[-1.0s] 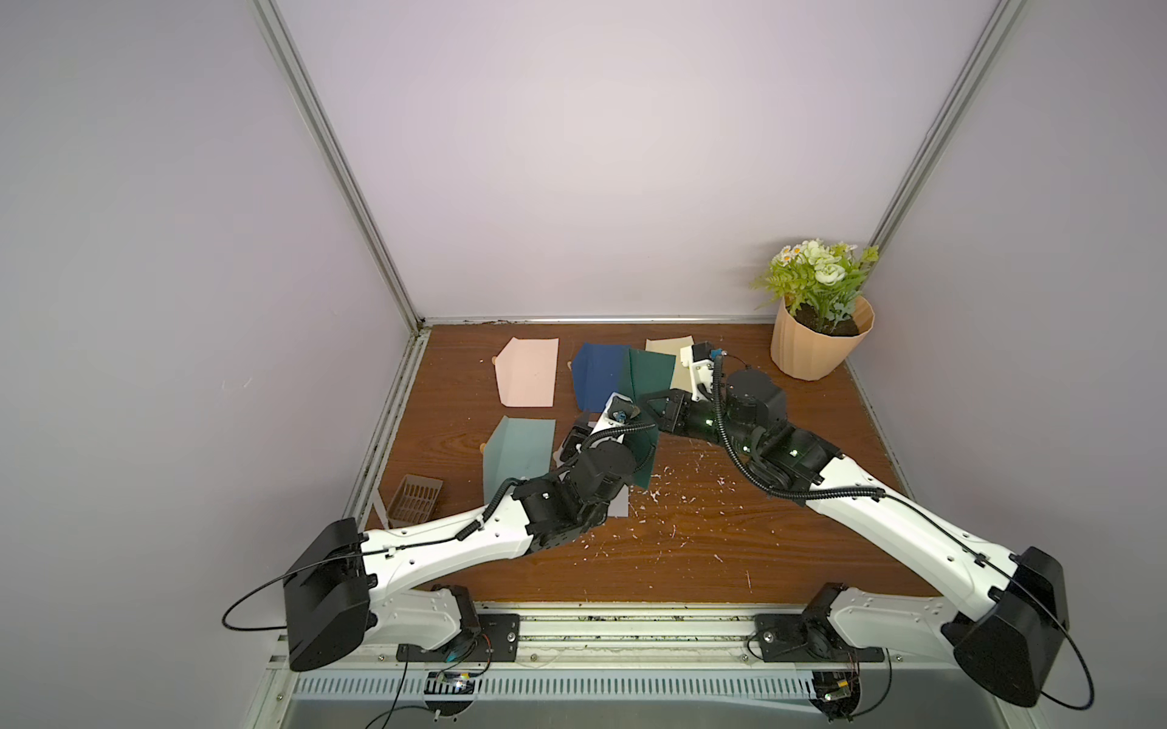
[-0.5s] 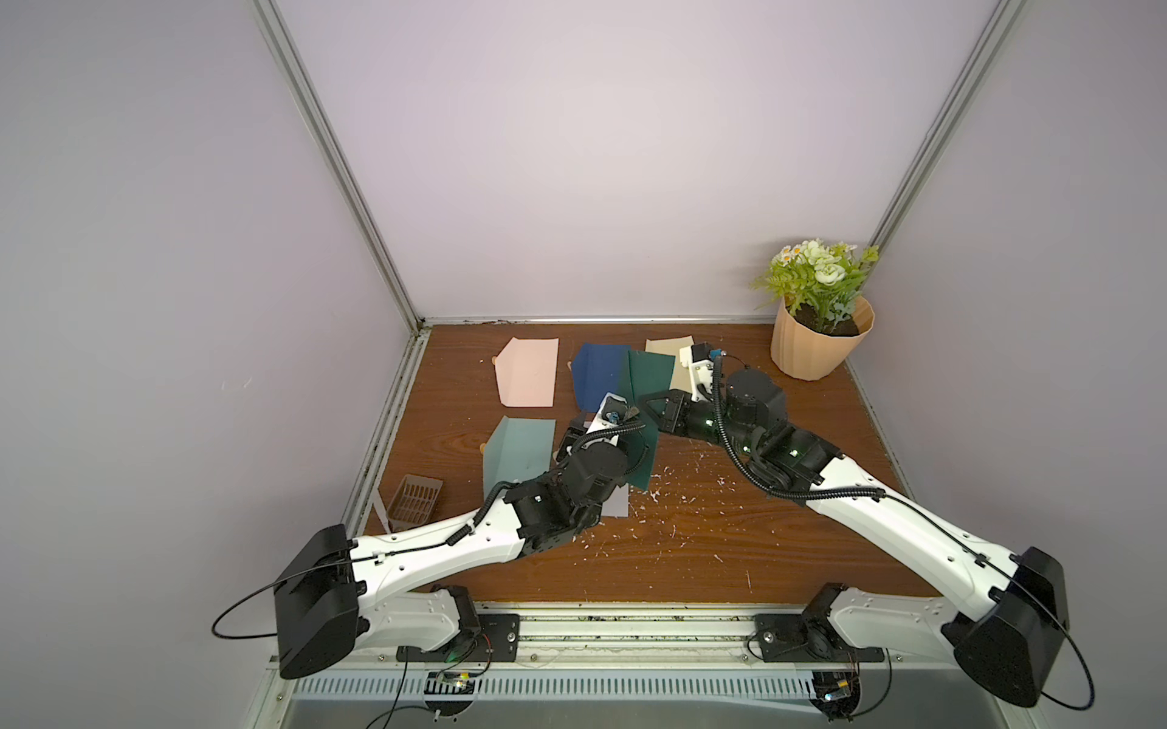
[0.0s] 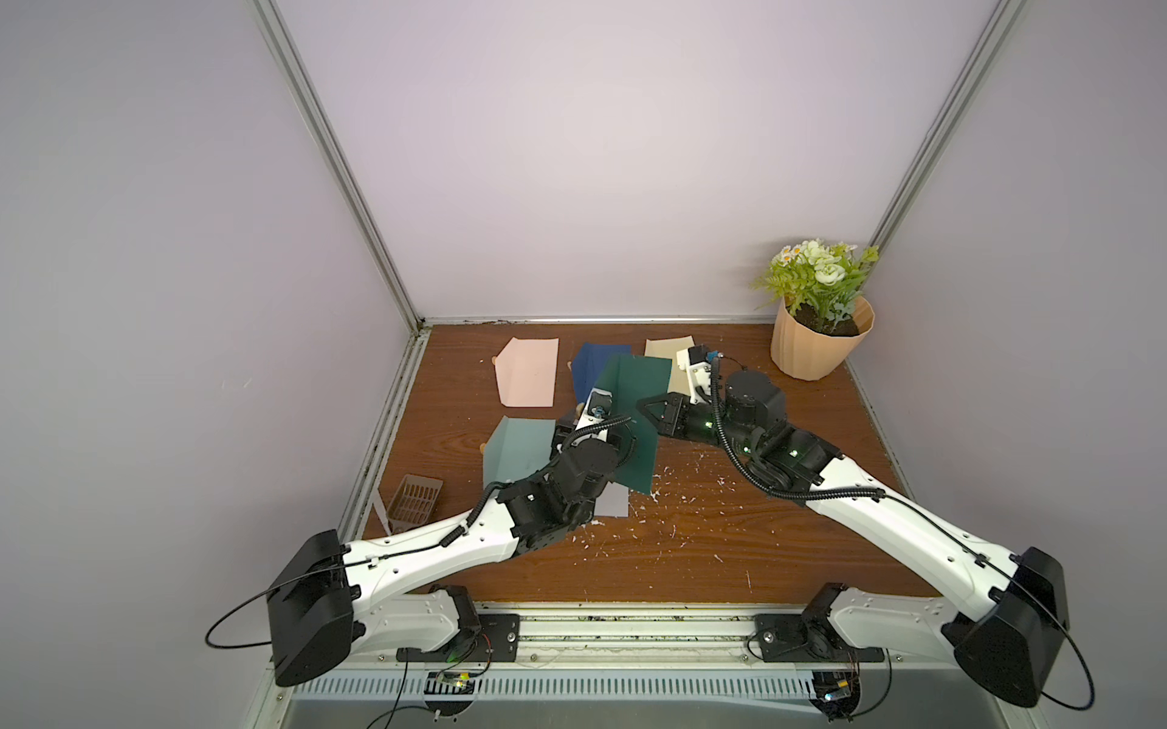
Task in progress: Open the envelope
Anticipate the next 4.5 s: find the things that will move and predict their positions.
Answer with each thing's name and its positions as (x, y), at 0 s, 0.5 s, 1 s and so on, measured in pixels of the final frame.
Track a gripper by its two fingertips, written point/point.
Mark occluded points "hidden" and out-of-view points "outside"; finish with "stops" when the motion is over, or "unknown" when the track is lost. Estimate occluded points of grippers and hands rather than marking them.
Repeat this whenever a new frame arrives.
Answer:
dark green envelope: (633, 421) (625, 437) (632, 453) (666, 474) (671, 476) (682, 472) stops
robot's left gripper: (575, 407)/(608, 416) (543, 407)/(580, 411) (521, 407)/(565, 409) (509, 411)/(554, 413) (506, 416)/(551, 418) (499, 416)/(546, 417) (482, 414)/(537, 412) (430, 447)/(475, 431) (444, 432)/(489, 423) (445, 427)/(490, 419)
robot's right gripper: (636, 405)/(636, 405) (628, 420)/(628, 420) (648, 429)/(648, 429) (672, 452)/(672, 452) (679, 453)/(679, 453) (689, 449)/(699, 454) (701, 435)/(729, 446) (741, 424)/(780, 431) (764, 424)/(805, 431) (760, 432)/(802, 436)

